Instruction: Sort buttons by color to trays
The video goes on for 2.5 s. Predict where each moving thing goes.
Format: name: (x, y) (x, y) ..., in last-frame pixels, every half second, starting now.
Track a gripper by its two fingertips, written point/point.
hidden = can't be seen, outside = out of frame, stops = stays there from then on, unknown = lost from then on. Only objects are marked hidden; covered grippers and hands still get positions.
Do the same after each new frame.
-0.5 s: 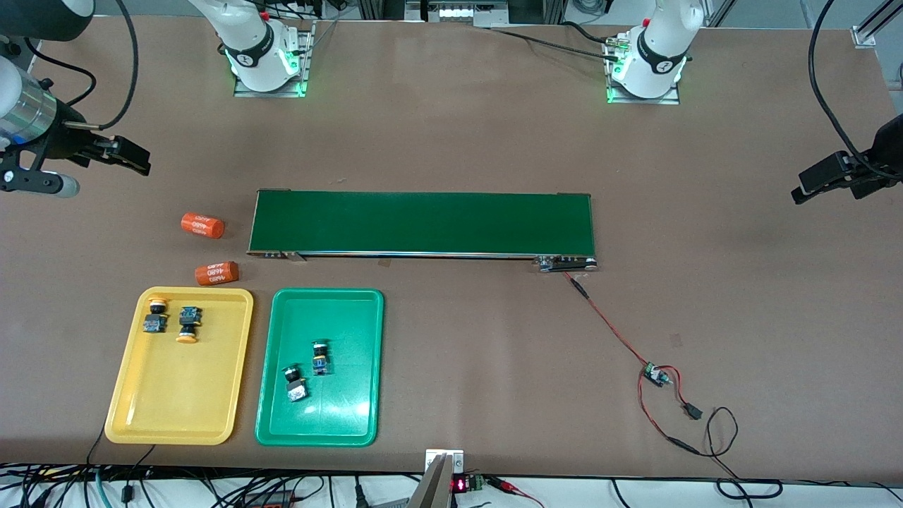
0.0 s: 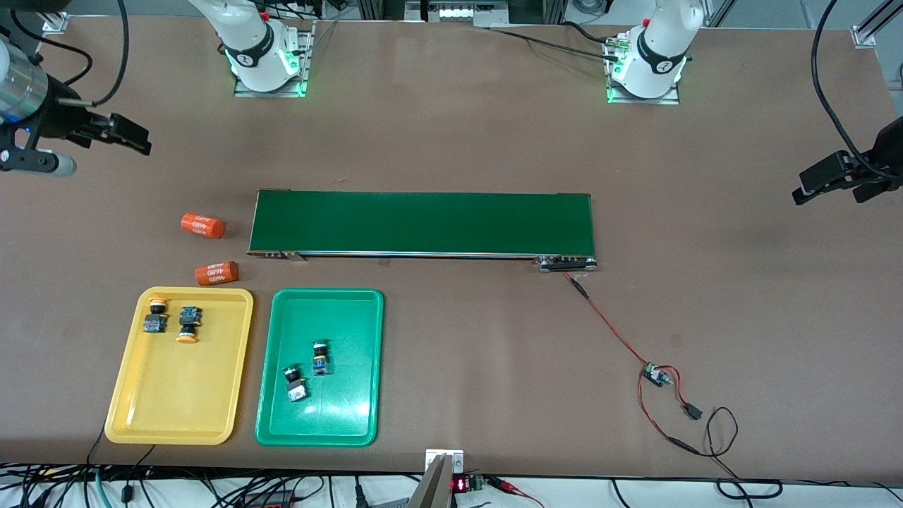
robot's left gripper: (796, 200)/(852, 198) (780, 200)/(835, 199) (775, 197)/(830, 199) (779, 197)/(834, 199) (782, 192)/(838, 191) (780, 189)/(836, 189)
robot's right gripper: (92, 144)/(146, 150) (99, 136)/(153, 140) (104, 147)/(157, 151) (86, 147)/(138, 151) (73, 150)/(126, 154) (60, 152)/(110, 158)

